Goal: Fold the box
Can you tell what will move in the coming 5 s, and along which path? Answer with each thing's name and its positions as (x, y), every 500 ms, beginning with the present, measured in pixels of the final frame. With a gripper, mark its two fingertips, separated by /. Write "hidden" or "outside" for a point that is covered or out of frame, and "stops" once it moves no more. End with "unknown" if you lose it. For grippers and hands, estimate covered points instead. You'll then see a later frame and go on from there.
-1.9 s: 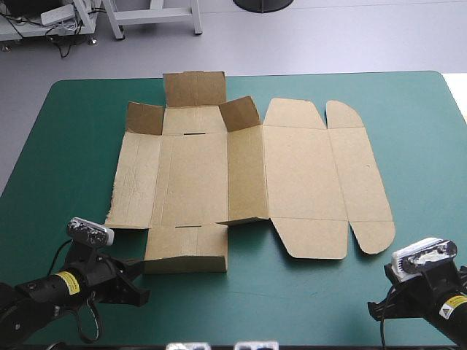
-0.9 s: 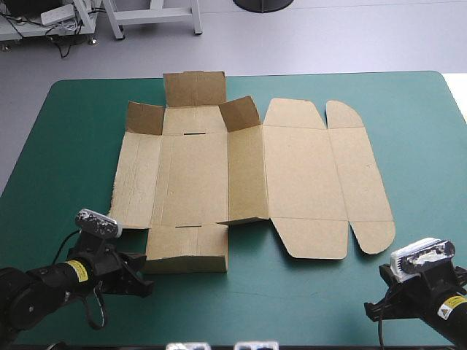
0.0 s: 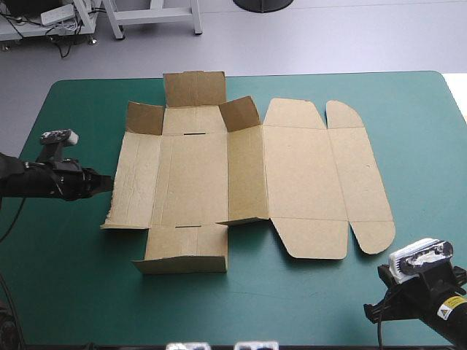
brown cardboard box: (247, 177) (247, 177) (247, 177) (247, 177) (251, 177) (254, 177) (259, 177) (250, 206) (244, 223) (242, 226) (242, 235)
left gripper: (112, 180)/(113, 186) (105, 189)/(105, 194) (117, 185)/(115, 192) (132, 183)/(130, 188) (149, 187)/(147, 191) (151, 181)/(149, 184) (156, 139)/(153, 141) (180, 139)/(178, 136) (198, 138)/(197, 132) (204, 145)/(204, 140) (208, 165)/(208, 160)
right gripper: (378, 271)/(381, 265) (376, 275)/(379, 270) (375, 276)/(378, 271) (374, 275)/(377, 270) (373, 275)/(376, 270) (372, 275)/(375, 270) (373, 267)/(376, 262) (378, 240)/(381, 235) (382, 217)/(386, 212) (377, 179)/(381, 174) (359, 120)/(362, 115)

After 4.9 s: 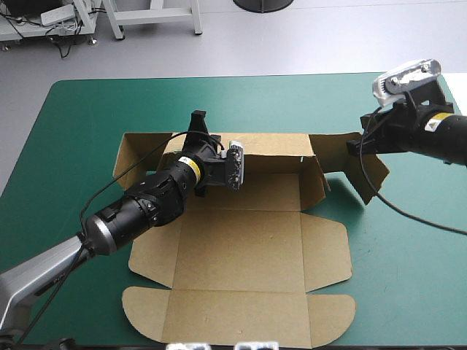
brown cardboard box: (242, 236) (241, 228) (237, 229) (234, 229) stops
left gripper: (209, 166)/(209, 161) (206, 156)/(206, 151) (214, 160)/(214, 155) (211, 158)/(210, 153) (208, 155)/(207, 150) (206, 158)/(205, 153) (206, 162)/(205, 157) (206, 162)/(205, 157) (209, 162)/(209, 157) (212, 162)/(211, 156) (219, 173)/(219, 150)
right gripper: (361, 122)/(364, 117) (342, 105)/(345, 101) (323, 125)/(326, 121) (316, 143)/(319, 139) (310, 161)/(311, 157) (306, 177)/(308, 172) (298, 188)/(310, 175) (290, 185)/(310, 169) (278, 179)/(303, 168) (287, 172)/(302, 166) (292, 168)/(299, 165)

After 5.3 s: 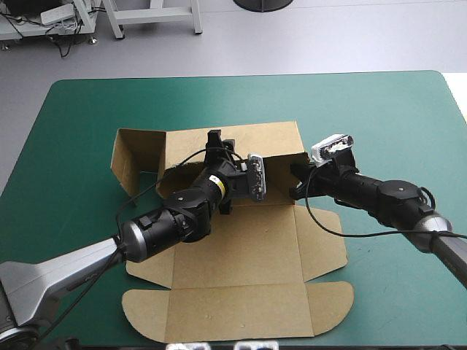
brown cardboard box: (231, 232) (235, 237) (237, 240) (252, 248) (267, 249) (270, 248) (276, 245) (285, 242) (285, 242) (285, 242) (273, 218)
left gripper: (228, 187)/(228, 142) (241, 233)/(241, 186) (193, 221)/(156, 178) (143, 198)/(89, 172) (113, 191)/(55, 176) (109, 191)/(52, 176) (103, 187)/(59, 175) (95, 181)/(72, 174) (91, 176)/(84, 174) (92, 176)/(87, 175) (77, 176)/(74, 176)
right gripper: (290, 169)/(296, 166) (287, 171)/(292, 167) (291, 175)/(296, 171) (309, 181)/(313, 178) (328, 187)/(332, 183) (327, 184)/(332, 180) (316, 169)/(322, 165) (304, 153)/(314, 148) (301, 152)/(324, 143) (306, 176)/(326, 165) (312, 144)/(318, 139)

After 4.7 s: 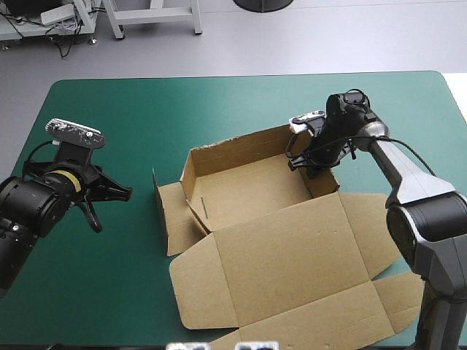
brown cardboard box: (285, 242) (265, 203) (275, 185) (283, 172) (283, 172) (283, 172) (281, 173) (267, 177) (257, 180) (253, 182) (250, 182)
left gripper: (96, 176)/(91, 174) (65, 176)/(63, 178) (108, 167)/(108, 170) (148, 157)/(149, 160) (161, 136)/(161, 140) (173, 132)/(174, 136) (183, 127)/(184, 131) (179, 123)/(180, 128) (178, 120)/(179, 125) (178, 127)/(179, 131) (175, 130)/(176, 135)
right gripper: (312, 174)/(320, 167) (312, 125)/(317, 122) (336, 108)/(341, 105) (357, 95)/(362, 91) (355, 96)/(360, 93) (341, 96)/(346, 93) (326, 97)/(331, 93) (309, 99)/(314, 95) (295, 100)/(300, 97) (290, 100)/(295, 96) (288, 101)/(293, 97)

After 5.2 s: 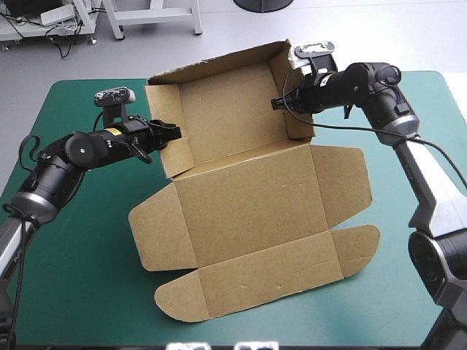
brown cardboard box: (250, 182) (258, 217) (254, 225) (251, 230) (251, 230) (251, 230) (250, 217) (250, 214) (249, 214) (247, 213) (245, 213)
left gripper: (176, 128)/(177, 133) (185, 155)/(181, 156) (193, 154)/(188, 154) (200, 156)/(190, 153) (206, 164)/(185, 155) (212, 173)/(180, 157) (201, 158)/(172, 146) (181, 143)/(160, 135) (149, 131)/(141, 126) (128, 175)/(121, 171) (107, 219)/(101, 216)
right gripper: (289, 101)/(294, 98) (290, 135)/(295, 133) (293, 149)/(298, 147) (291, 160)/(303, 157) (282, 166)/(307, 159) (272, 173)/(312, 160) (282, 147)/(317, 140) (292, 136)/(320, 130) (296, 134)/(321, 130) (294, 141)/(312, 138) (292, 147)/(303, 145)

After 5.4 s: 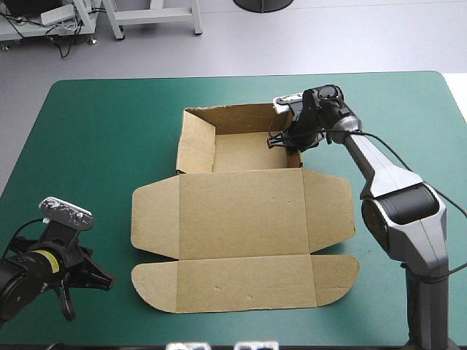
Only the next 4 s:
brown cardboard box: (244, 212) (293, 202) (342, 193) (390, 183) stops
left gripper: (91, 253)/(86, 251) (91, 253)/(86, 251) (91, 253)/(86, 250) (90, 252)/(86, 250) (90, 252)/(86, 250) (89, 252)/(85, 250) (90, 252)/(86, 250) (99, 254)/(94, 252) (112, 256)/(109, 252)
right gripper: (290, 152)/(296, 151) (346, 146)/(353, 146) (401, 140)/(410, 142) (456, 133)/(466, 137) (428, 124)/(436, 125) (400, 115)/(406, 112) (382, 133)/(386, 128) (390, 219)/(394, 213) (396, 252)/(399, 247)

